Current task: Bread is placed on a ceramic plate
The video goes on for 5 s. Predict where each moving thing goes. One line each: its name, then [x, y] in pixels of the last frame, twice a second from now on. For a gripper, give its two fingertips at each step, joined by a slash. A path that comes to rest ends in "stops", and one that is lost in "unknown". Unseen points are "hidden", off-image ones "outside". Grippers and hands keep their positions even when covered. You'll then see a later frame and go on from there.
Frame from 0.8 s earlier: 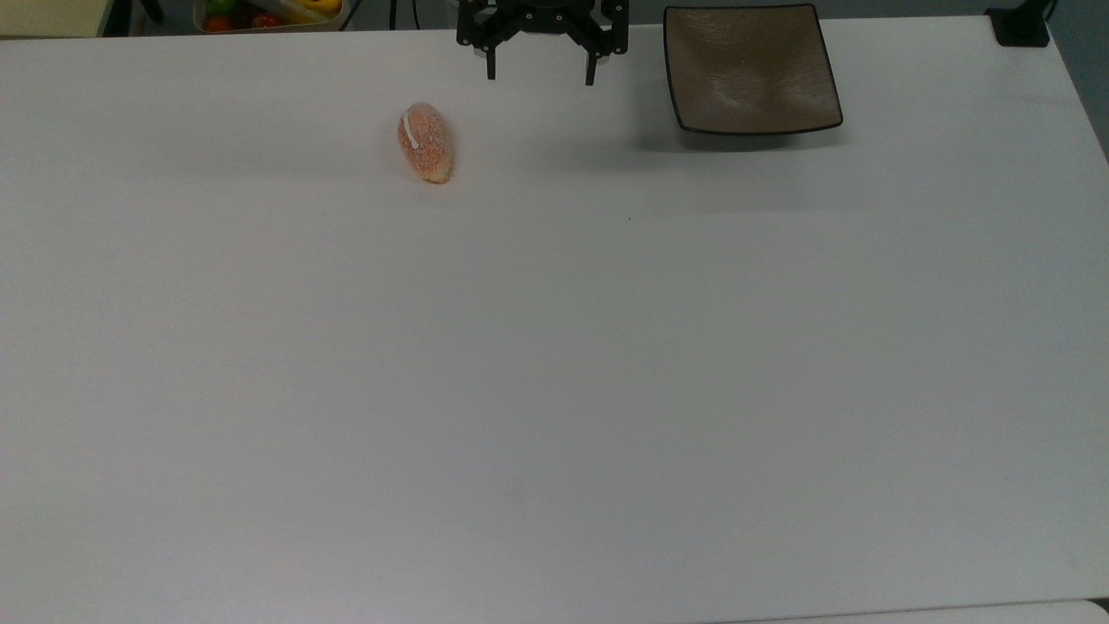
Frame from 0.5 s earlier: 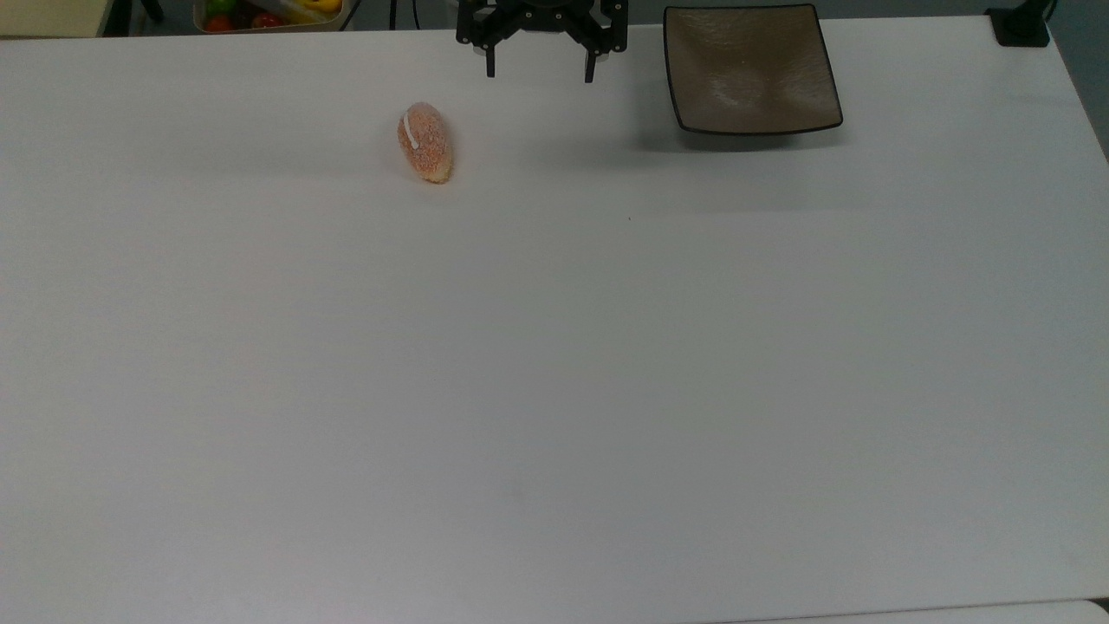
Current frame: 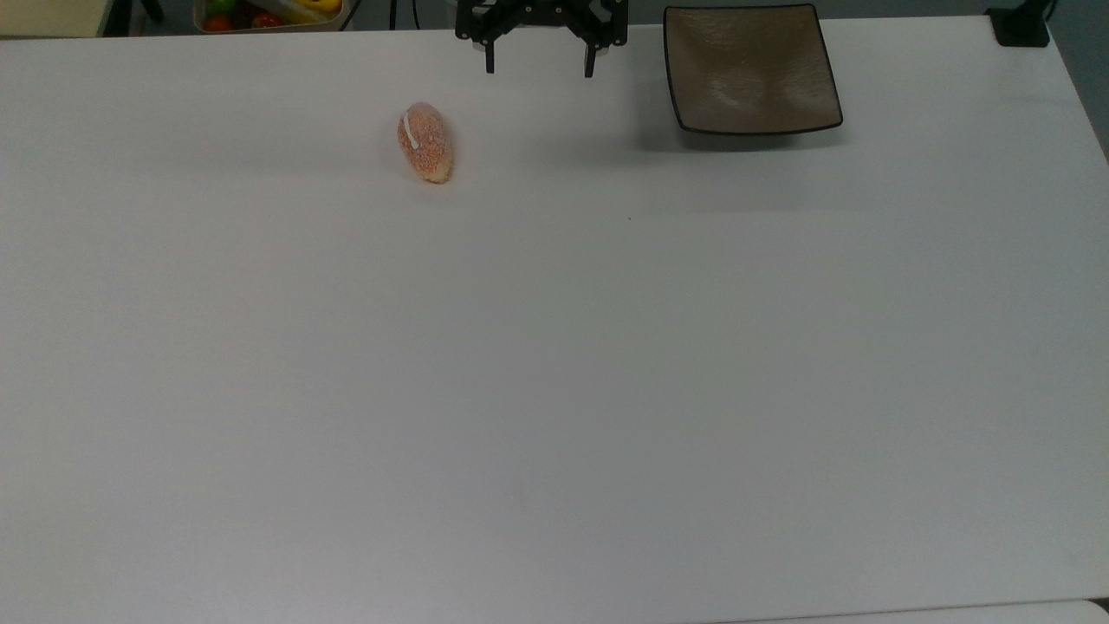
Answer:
oval bread roll: [426, 142] [426, 142] [426, 142] [426, 142] [424, 144] [419, 148] [462, 145] [595, 120] [710, 79] [743, 76] [741, 80]
gripper: [493, 65]/[582, 68] [426, 61]/[510, 60] [365, 85]/[442, 82] [369, 128]/[440, 123] [387, 145]/[451, 138] [405, 148]/[433, 145] [438, 147]/[461, 146] [587, 120]/[611, 117] [702, 79]/[726, 74] [730, 63]/[774, 52] [731, 63]/[788, 47]

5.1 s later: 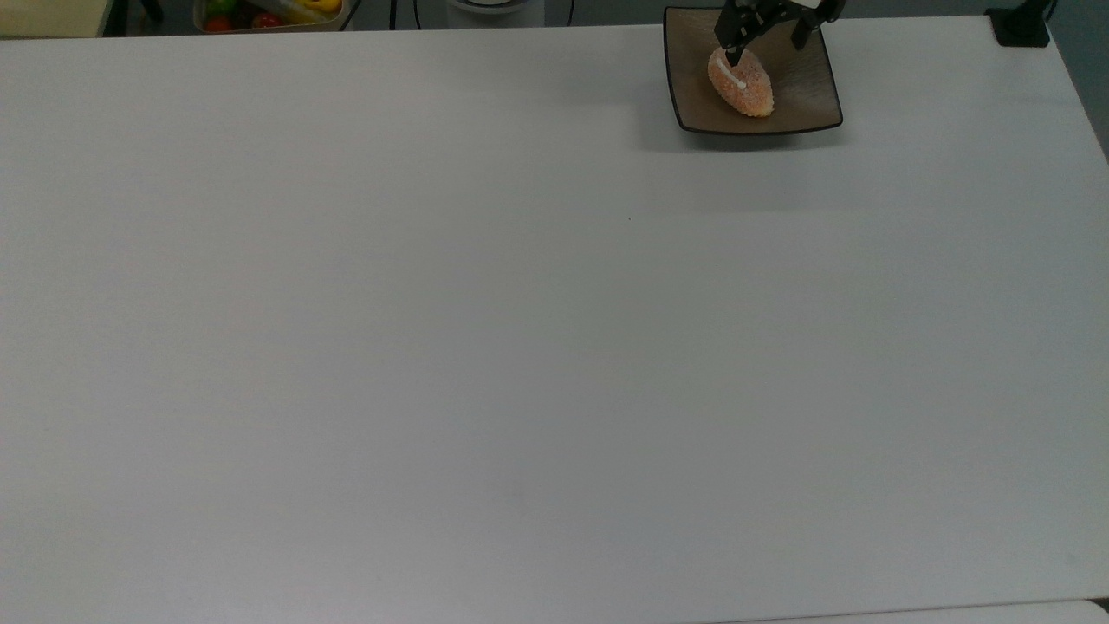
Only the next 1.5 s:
gripper: [734, 62]/[793, 48] [646, 63]/[725, 59] [488, 85]/[573, 92] [444, 86]/[529, 96]

